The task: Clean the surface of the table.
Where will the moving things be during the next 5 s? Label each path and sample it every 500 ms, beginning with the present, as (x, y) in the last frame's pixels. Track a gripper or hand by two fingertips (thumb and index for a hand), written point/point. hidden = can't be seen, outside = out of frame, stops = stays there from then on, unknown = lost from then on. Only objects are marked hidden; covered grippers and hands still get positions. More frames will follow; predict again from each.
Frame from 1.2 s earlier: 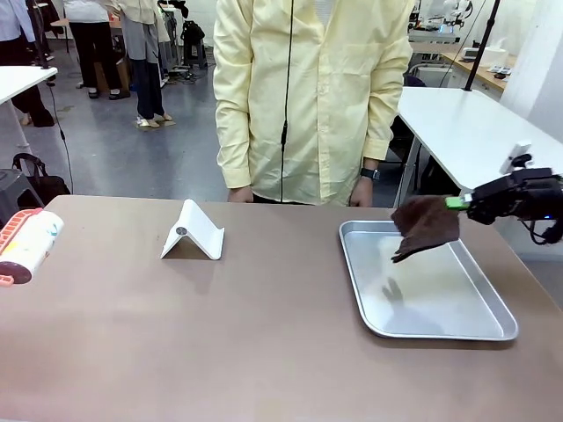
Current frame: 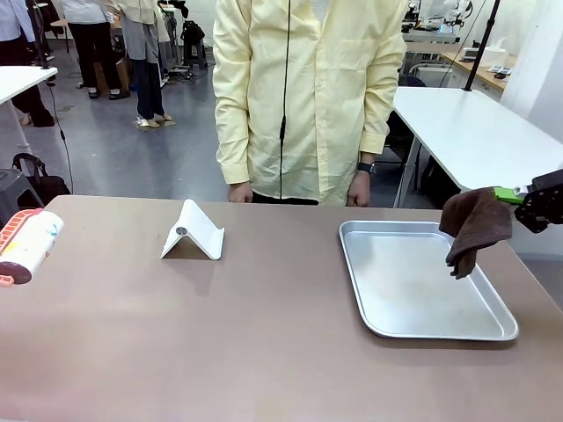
pink lint roller with black handle: (12, 244) (12, 244) (12, 244) (18, 230) (76, 224) (147, 221) (204, 218) stops
brown cloth: (474, 226) (478, 226) (478, 226) (465, 225) (413, 235) (350, 248) (300, 258) (299, 260) stops
hand on the left: (250, 200)/(242, 206) (242, 200)/(235, 204) (236, 200)/(229, 203) (235, 200)/(228, 204) (236, 202)/(228, 207) (237, 206)/(229, 211) (238, 209)/(230, 214) (241, 210)/(233, 215) (244, 211)/(236, 217) stops
hand on the right: (349, 205)/(355, 210) (340, 204)/(347, 208) (335, 204)/(341, 208) (334, 204)/(340, 208) (335, 202)/(341, 207) (338, 200)/(344, 205) (341, 199)/(347, 204) (346, 201)/(353, 206) (352, 202)/(358, 208) stops
robot's left gripper: outside outside outside outside (49, 175)/(48, 187) (153, 168)/(147, 176) (191, 202)/(183, 207) (190, 203)/(182, 207) (192, 204)/(184, 208) (198, 204)/(190, 208) (197, 204)/(189, 208)
robot's right gripper: (492, 198)/(493, 196) (496, 197)/(497, 195) (496, 197)/(497, 195) (489, 197)/(490, 195) (384, 172)/(384, 171) (322, 199)/(322, 198) (304, 239)/(303, 238) (311, 250)/(310, 249) stops

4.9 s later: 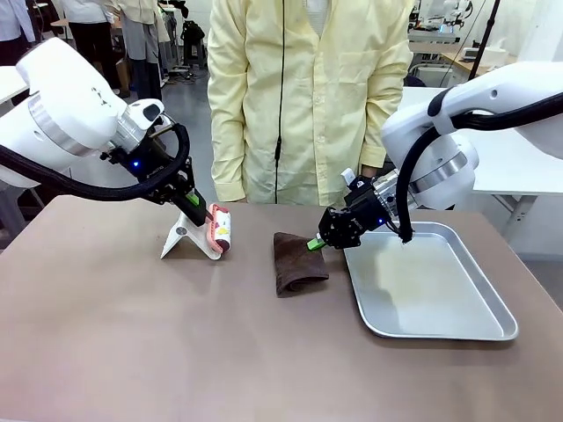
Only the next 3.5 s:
hand on the right: (355, 203)/(362, 208) (355, 203)/(362, 208) (355, 203)/(362, 208) (353, 203)/(359, 208) (350, 205)/(356, 210) (346, 206)/(352, 212) stops
robot's left gripper: (197, 203)/(189, 207) (195, 207)/(187, 211) (202, 200)/(175, 213) (201, 193)/(169, 209) (186, 183)/(153, 201) (118, 172)/(97, 204) (21, 191)/(28, 234) (21, 190)/(31, 231)
robot's right gripper: (311, 250)/(310, 249) (311, 250)/(310, 249) (317, 254)/(306, 244) (323, 259)/(305, 240) (334, 250)/(314, 229) (380, 232)/(369, 204) (422, 231)/(423, 198) (424, 231)/(426, 197)

